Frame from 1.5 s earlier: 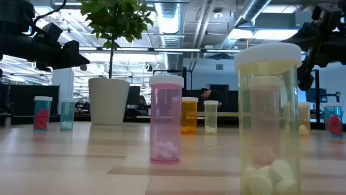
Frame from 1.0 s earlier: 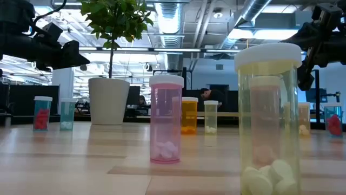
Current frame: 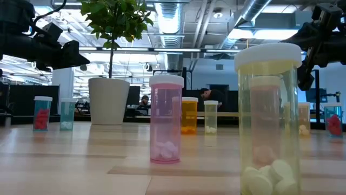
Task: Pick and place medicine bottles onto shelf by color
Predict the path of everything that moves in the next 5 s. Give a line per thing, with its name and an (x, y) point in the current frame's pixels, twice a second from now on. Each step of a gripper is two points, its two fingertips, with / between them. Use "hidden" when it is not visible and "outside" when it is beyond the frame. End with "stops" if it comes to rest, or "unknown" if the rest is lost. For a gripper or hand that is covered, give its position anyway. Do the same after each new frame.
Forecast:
robot's left gripper: (82, 64)/(90, 63) (82, 64)/(90, 63) (82, 64)/(90, 63) (87, 66)/(93, 58) (95, 66)/(98, 53) (95, 69)/(97, 55) (95, 66)/(98, 52) (101, 59)/(106, 45) (98, 75)/(111, 67) (80, 80)/(99, 77) (64, 92)/(84, 93)

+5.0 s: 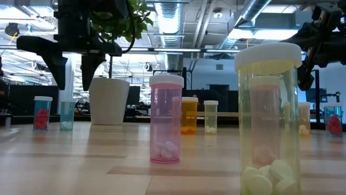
teal bottle with white pills: (68, 115) (68, 115) (68, 115) (71, 113) (76, 112) (123, 98) (169, 103) (183, 111) (184, 116) stops
robot's left gripper: (64, 92)/(84, 93) (62, 102)/(82, 106) (57, 110)/(77, 113) (65, 111)/(78, 114) (78, 109)/(86, 110) (125, 98)/(132, 98) (164, 102)/(170, 102) (186, 109)/(192, 109) (186, 115)/(192, 116) (184, 115)/(192, 116) (171, 88)/(185, 88)

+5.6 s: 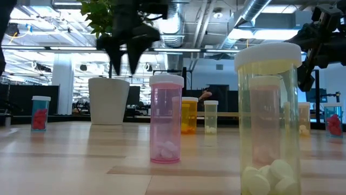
blue bottle with red pills: (40, 114) (40, 114) (40, 114) (42, 114) (48, 114) (89, 110) (129, 108) (162, 110) (167, 112) (167, 115) (167, 116)
robot's left gripper: (114, 78)/(127, 77) (39, 96)/(62, 99) (29, 106)/(63, 109) (31, 109)/(57, 111) (44, 110)/(55, 111) (84, 102)/(93, 101) (131, 106)/(138, 106) (161, 109)/(167, 109) (165, 113)/(171, 113) (167, 114)/(174, 115) (165, 115)/(176, 115)

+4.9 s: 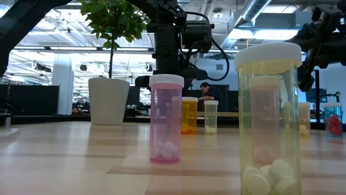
robot's left gripper: (166, 115)/(175, 116) (170, 95)/(181, 94) (154, 48)/(164, 45) (121, 56)/(128, 50) (94, 58)/(97, 52) (93, 58)/(94, 49) (95, 61)/(95, 52) stops
robot's right gripper: (274, 54)/(271, 75) (274, 54)/(271, 75) (274, 54)/(271, 75) (274, 54)/(271, 75) (274, 54)/(271, 75) (274, 54)/(271, 75) (274, 54)/(271, 75) (274, 54)/(271, 75) (274, 54)/(271, 75) (267, 44)/(267, 64) (268, 38)/(267, 58)

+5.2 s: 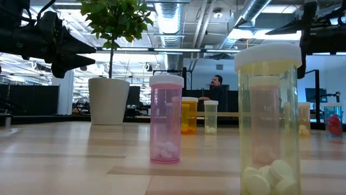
orange-tinted pill bottle: (302, 118) (302, 118) (302, 118) (302, 118) (302, 118) (302, 118) (302, 118) (302, 118) (301, 118) (294, 113) (283, 101)
robot's right gripper: (268, 38)/(267, 57) (261, 35)/(265, 53) (261, 65)/(278, 77) (288, 90)/(317, 91) (298, 102)/(331, 105) (296, 112)/(327, 115) (292, 121)/(319, 124) (294, 123)/(315, 125) (296, 123)/(311, 124) (289, 113)/(303, 114) (277, 95)/(289, 96)

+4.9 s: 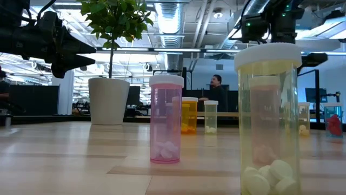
orange-tinted pill bottle: (284, 100) (277, 106) (269, 111) hidden hidden hidden hidden hidden hidden hidden hidden
robot's right gripper: (279, 97)/(292, 98) (274, 96)/(285, 97) (265, 107)/(272, 108) (259, 110)/(266, 110) (258, 109)/(265, 110) (256, 109)/(266, 110) (252, 91)/(266, 92) (255, 69)/(273, 69) (276, 63)/(295, 66) (282, 83)/(307, 85) (283, 107)/(310, 111)

